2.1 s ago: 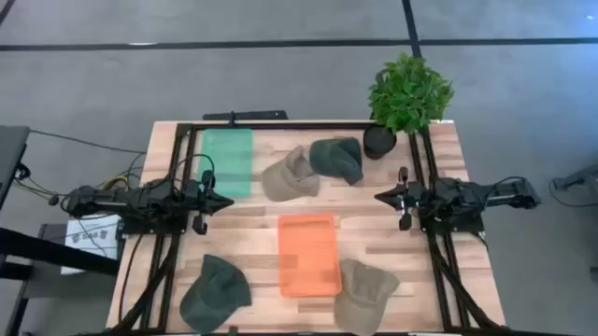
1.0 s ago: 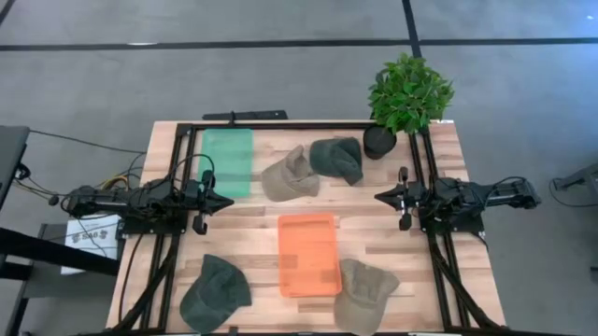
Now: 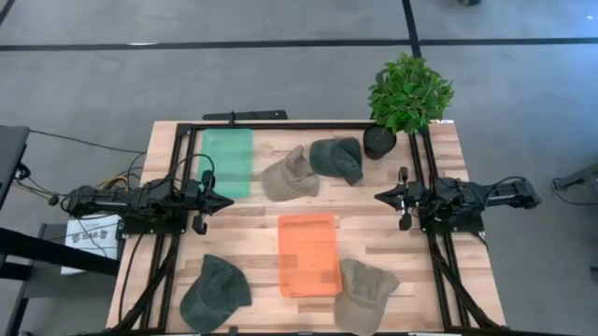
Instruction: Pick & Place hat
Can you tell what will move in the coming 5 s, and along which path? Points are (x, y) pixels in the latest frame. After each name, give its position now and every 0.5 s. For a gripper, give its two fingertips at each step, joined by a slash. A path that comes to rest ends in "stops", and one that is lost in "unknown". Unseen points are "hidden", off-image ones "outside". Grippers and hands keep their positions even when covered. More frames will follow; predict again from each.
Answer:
tan cap: (291, 176) (291, 176) (291, 176) (291, 176) (291, 176) (291, 177) (286, 166) (279, 147) (272, 129) (250, 126) (229, 135)
robot's left gripper: (233, 203)/(233, 203) (233, 202)/(233, 202) (247, 181)/(247, 181) (280, 144)/(282, 148) (296, 144)/(302, 156) (290, 151)/(296, 164) (290, 156)/(290, 158) (288, 142)/(288, 142) (269, 104)/(269, 104) (236, 106)/(236, 106) (209, 118)/(209, 118)

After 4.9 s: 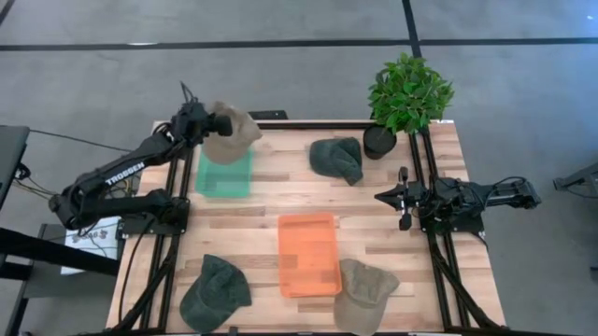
tan cap: (230, 133) (227, 143) stops
robot's left gripper: (212, 115)/(212, 115) (208, 128)/(208, 128) (205, 132)/(210, 131) (208, 130)/(217, 131) (227, 121)/(232, 123) (264, 170)/(264, 170) (274, 225)/(274, 225) (264, 235)/(264, 235) (250, 220)/(250, 220) (245, 212)/(245, 212) (245, 212)/(245, 212)
robot's right gripper: (374, 197)/(374, 197) (374, 197)/(374, 197) (374, 197)/(374, 197) (374, 197)/(374, 197) (374, 197)/(374, 197) (374, 197)/(374, 197) (374, 196)/(374, 196) (374, 185)/(374, 185) (349, 179)/(349, 179) (355, 194)/(357, 194) (352, 181)/(366, 181)

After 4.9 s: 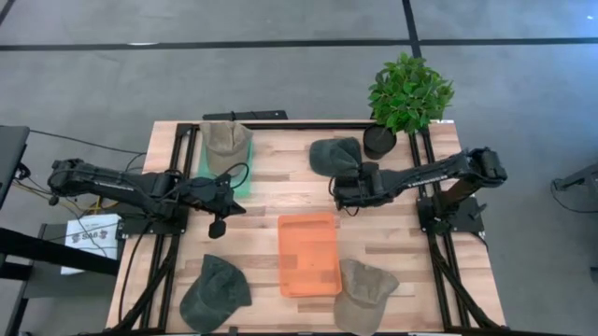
dark green cap: (336, 159) (336, 159) (336, 159) (336, 158) (336, 157) (334, 156) (324, 159) (313, 176) (307, 205) (309, 222) (310, 238)
robot's left gripper: (245, 212)/(245, 212) (245, 212)/(245, 212) (241, 202)/(241, 202) (240, 202)/(240, 202) (240, 202)/(240, 202) (242, 201)/(242, 201) (243, 199)/(243, 199) (243, 197)/(243, 197) (248, 198)/(248, 198) (253, 198)/(253, 198) (253, 198)/(253, 198)
robot's right gripper: (353, 183)/(365, 184) (350, 187)/(364, 186) (355, 195)/(367, 192) (348, 205)/(357, 205) (348, 183)/(361, 185) (342, 165)/(353, 170) (340, 173)/(341, 173) (323, 180)/(323, 180) (331, 226)/(331, 226) (325, 246)/(325, 245) (327, 246)/(326, 237)

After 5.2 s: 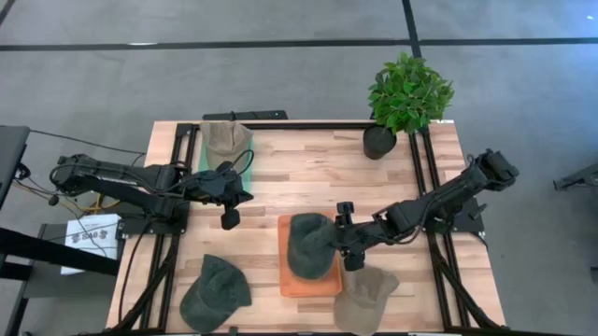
robot's left gripper: (253, 198)/(253, 198) (252, 198)/(252, 198) (252, 198)/(252, 198) (252, 198)/(252, 201) (256, 198)/(257, 207) (260, 194)/(261, 200) (232, 212)/(236, 216) (211, 229)/(220, 235) (210, 245)/(223, 256) (208, 261)/(218, 273) (217, 274)/(224, 284)
robot's right gripper: (329, 243)/(327, 229) (336, 235)/(333, 221) (353, 223)/(354, 213) (360, 235)/(360, 235) (362, 243)/(362, 243) (379, 222)/(379, 222) stops

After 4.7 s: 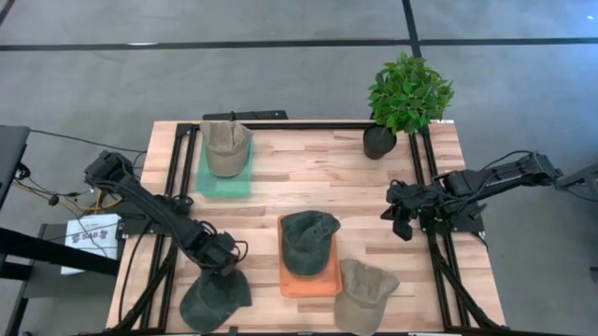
dark green cap: (215, 295) (215, 301) (247, 282) (280, 262) (306, 247) (306, 252) (306, 256) stops
robot's left gripper: (210, 265)/(220, 277) (218, 287)/(220, 291) (243, 268)/(243, 268) (252, 235)/(252, 235) (298, 246)/(298, 246) (303, 255)/(304, 255) (294, 251)/(299, 255) (284, 231)/(292, 238) (281, 213)/(281, 214) (260, 199)/(260, 199) (256, 202)/(256, 202)
robot's right gripper: (381, 218)/(381, 218) (381, 218)/(381, 218) (380, 218)/(380, 218) (375, 213)/(375, 213) (375, 211)/(375, 211) (375, 211)/(375, 211) (375, 211)/(375, 211) (372, 211)/(372, 211) (361, 221)/(361, 221) (383, 247)/(383, 247) (404, 273)/(407, 273)

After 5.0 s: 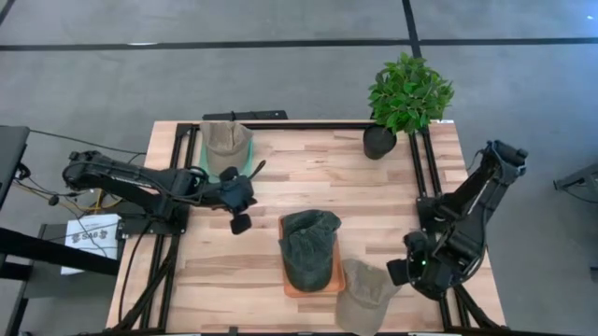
tan cap: (365, 296) (365, 296) (364, 296) (370, 286) (384, 244) (371, 216) (341, 199) (310, 181) (298, 175) (299, 176) (260, 167)
robot's left gripper: (256, 202)/(256, 202) (264, 201)/(264, 201) (264, 201)/(264, 201) (264, 200)/(264, 201) (264, 202)/(264, 202) (268, 195)/(268, 195) (280, 178)/(283, 185) (284, 154)/(287, 168) (286, 155)/(290, 168) (289, 165)/(290, 165) (268, 152)/(268, 153)
robot's right gripper: (404, 273)/(407, 273) (391, 287)/(406, 283) (381, 293)/(398, 290) (392, 280)/(394, 279) (411, 241)/(411, 241) (392, 184)/(392, 184) (366, 167)/(366, 167) (333, 164)/(333, 164) (316, 168)/(316, 167) (318, 164)/(319, 162) (331, 162)/(336, 152)

